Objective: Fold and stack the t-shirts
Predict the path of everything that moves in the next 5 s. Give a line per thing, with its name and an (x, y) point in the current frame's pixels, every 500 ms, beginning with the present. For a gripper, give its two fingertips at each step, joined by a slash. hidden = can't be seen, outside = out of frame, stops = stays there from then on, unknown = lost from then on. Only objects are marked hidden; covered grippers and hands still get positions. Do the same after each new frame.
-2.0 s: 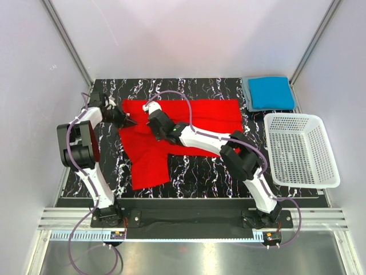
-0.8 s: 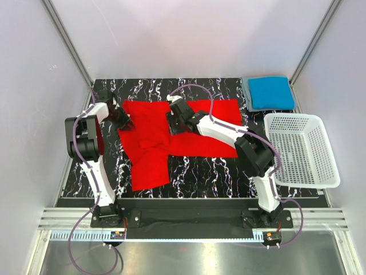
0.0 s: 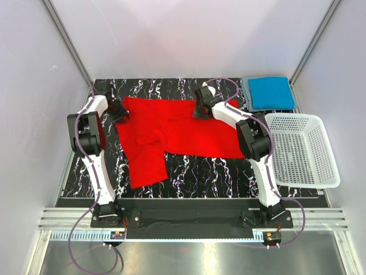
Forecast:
left gripper: (130, 117)/(125, 123) (137, 104)/(131, 110) (143, 102)/(138, 107) (143, 100)/(138, 106) (132, 102)/(125, 113) (133, 143)/(121, 155) (130, 161)/(119, 179) (132, 174)/(124, 189) (131, 178)/(127, 185) (130, 165)/(127, 171) (130, 155)/(127, 160)
right gripper: (194, 117)/(203, 119) (202, 117)/(213, 119) (220, 116)/(231, 119) (223, 117)/(235, 119) (228, 111)/(238, 113) (225, 126)/(237, 129) (223, 129)/(235, 133) (223, 130)/(235, 134) (225, 133)/(238, 138) (234, 136)/(245, 151) (238, 142)/(247, 160)

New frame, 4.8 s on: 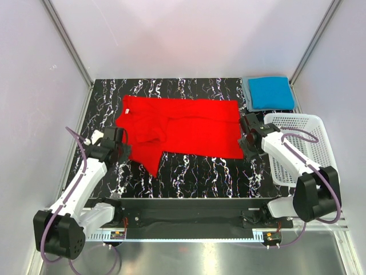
red t-shirt: (175, 129) (175, 129) (175, 129) (175, 128) (177, 126) (179, 124) (179, 120) (180, 119) stops
left gripper: (130, 155)/(126, 160) (130, 154)/(127, 159) (130, 152)/(126, 157) (128, 147)/(125, 153) (125, 136)/(122, 140) (124, 124)/(121, 129) (124, 116)/(121, 120) (127, 106)/(124, 111) (130, 100)/(127, 105) stops
right gripper: (239, 142)/(248, 160) (237, 143)/(245, 160) (236, 146)/(243, 162) (236, 148)/(242, 159) (234, 140)/(240, 149) (231, 131)/(239, 138) (234, 125)/(241, 131) (234, 120)/(242, 126) (234, 115)/(242, 121) stops

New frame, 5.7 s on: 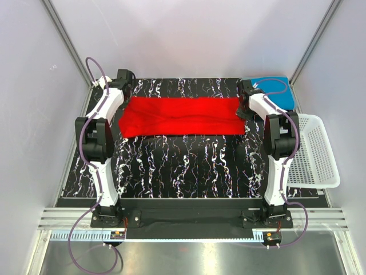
red t-shirt: (181, 116) (181, 116) (181, 116) (181, 116) (183, 116) (184, 117) (186, 119) (186, 120) (185, 122) (182, 124) (182, 124)
left gripper: (131, 99)/(128, 103) (131, 99)/(128, 103) (132, 99)/(129, 103) (132, 98)/(125, 105) (134, 109)/(124, 118) (134, 119)/(122, 130) (133, 124)/(122, 135) (135, 130)/(126, 140) (128, 128)/(122, 135) (130, 126)/(121, 135) (140, 119)/(127, 129)
right gripper: (236, 113)/(245, 119) (236, 111)/(246, 117) (237, 109)/(246, 115) (236, 111)/(249, 116) (237, 120)/(249, 125) (237, 128)/(250, 134) (239, 133)/(250, 138) (240, 136)/(251, 141) (238, 141)/(250, 146) (235, 146)/(248, 151) (235, 143)/(248, 150)

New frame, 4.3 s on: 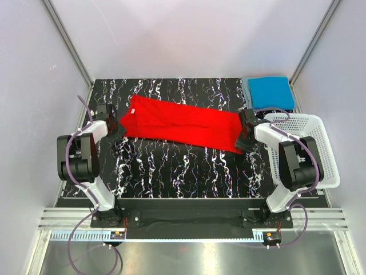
left gripper: (126, 131)/(119, 139) (138, 118)/(124, 128) (143, 120)/(131, 129) (142, 119)/(131, 128) (143, 117)/(136, 123) (151, 108)/(145, 113) (157, 101)/(150, 106) (163, 100)/(154, 106) (162, 104)/(150, 111) (148, 120)/(134, 127) (141, 110)/(127, 116)
right gripper: (236, 147)/(248, 151) (234, 144)/(248, 151) (236, 142)/(248, 148) (236, 142)/(248, 148) (236, 142)/(248, 148) (236, 141)/(248, 148) (236, 141)/(248, 147) (235, 141)/(247, 147) (234, 140)/(246, 146) (229, 141)/(242, 145) (226, 155)/(239, 159)

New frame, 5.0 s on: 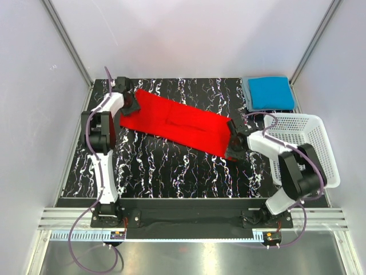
red t-shirt: (180, 124) (180, 124) (179, 123) (177, 122) (174, 120) (174, 120) (173, 123) (170, 138) (170, 139) (169, 139) (163, 131)
left gripper: (140, 109)/(127, 115) (141, 105)/(127, 112) (135, 112)/(125, 118) (126, 110)/(120, 115) (138, 107)/(131, 111) (190, 122)/(178, 126) (201, 155)/(191, 156) (174, 171)/(164, 174) (151, 131)/(140, 137) (134, 113)/(125, 119) (133, 103)/(125, 109)
right gripper: (225, 156)/(238, 160) (228, 138)/(240, 144) (228, 139)/(239, 146) (229, 139)/(238, 145) (230, 137)/(239, 143) (233, 138)/(242, 146) (233, 141)/(243, 148) (223, 143)/(234, 148) (215, 162)/(225, 165) (211, 169)/(222, 170) (213, 166)/(224, 166)

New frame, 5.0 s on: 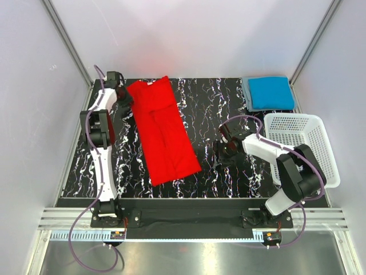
red t-shirt: (163, 131) (163, 131) (163, 131) (163, 132) (164, 133) (166, 135) (167, 138) (168, 139) (167, 137) (165, 126) (163, 119)
left gripper: (133, 103)/(126, 108) (131, 105)/(121, 113) (144, 143)/(131, 151) (147, 157)/(136, 166) (154, 175)/(144, 181) (161, 184)/(151, 189) (160, 187)/(153, 193) (161, 190)/(156, 195) (159, 185)/(155, 189) (151, 155)/(148, 158) (144, 132)/(140, 135)
right gripper: (214, 166)/(225, 167) (199, 163)/(209, 161) (196, 165)/(207, 164) (196, 168)/(206, 166) (201, 172)/(208, 169) (203, 174)/(210, 172) (205, 176)/(210, 175) (206, 177)/(211, 176) (203, 169)/(208, 167) (193, 137)/(198, 135) (185, 115)/(190, 113)

